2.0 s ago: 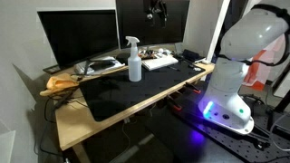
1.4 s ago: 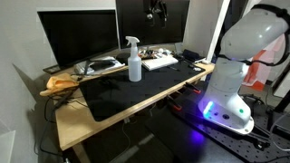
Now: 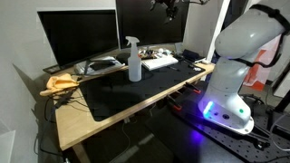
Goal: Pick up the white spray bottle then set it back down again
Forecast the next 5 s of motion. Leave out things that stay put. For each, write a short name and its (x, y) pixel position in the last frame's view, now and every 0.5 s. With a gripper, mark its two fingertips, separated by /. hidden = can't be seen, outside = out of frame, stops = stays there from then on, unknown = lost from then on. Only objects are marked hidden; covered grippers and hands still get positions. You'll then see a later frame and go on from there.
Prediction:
gripper: (164, 23)/(152, 10) (161, 22)/(148, 9) (167, 20)/(155, 8) (167, 22)/(155, 10) (166, 23)/(154, 11) (162, 20)/(151, 8) (159, 19)/(149, 8) (156, 17)/(147, 6) (151, 21)/(141, 13) (147, 27)/(137, 21) (146, 30)/(135, 25)

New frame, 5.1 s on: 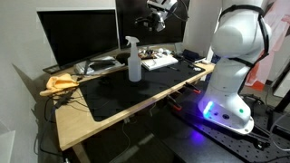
gripper: (146, 31)/(135, 26) (145, 34)/(134, 29) (145, 38)/(134, 34) (144, 43)/(133, 40) (143, 44)/(131, 42) (142, 45)/(130, 43) (140, 46)/(129, 44) (139, 46)/(127, 44) (139, 44)/(127, 43) (138, 46)/(126, 44) (137, 47)/(125, 46)

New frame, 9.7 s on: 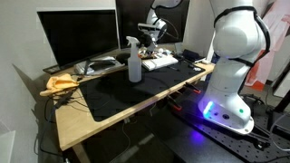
white spray bottle: (135, 62) (135, 62) (130, 59) (130, 59) (130, 58) (130, 59) (130, 59) stops
gripper: (138, 47)/(127, 45) (137, 48)/(126, 45) (134, 48)/(127, 46) (134, 48)/(127, 46) (134, 47)/(128, 45) (134, 46)/(127, 45) (133, 45)/(127, 45) (133, 46)/(127, 46) (132, 47)/(127, 47) stops

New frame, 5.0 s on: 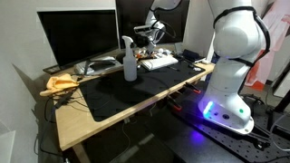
gripper: (130, 47)/(125, 48) (130, 48)/(124, 48) (130, 48)/(125, 48) (133, 48)/(124, 48) (134, 49)/(125, 49) (137, 49)/(128, 49) (145, 49)/(135, 48) (153, 47)/(142, 46) (158, 46)/(147, 44) (165, 48)/(152, 45) (170, 52)/(156, 49)

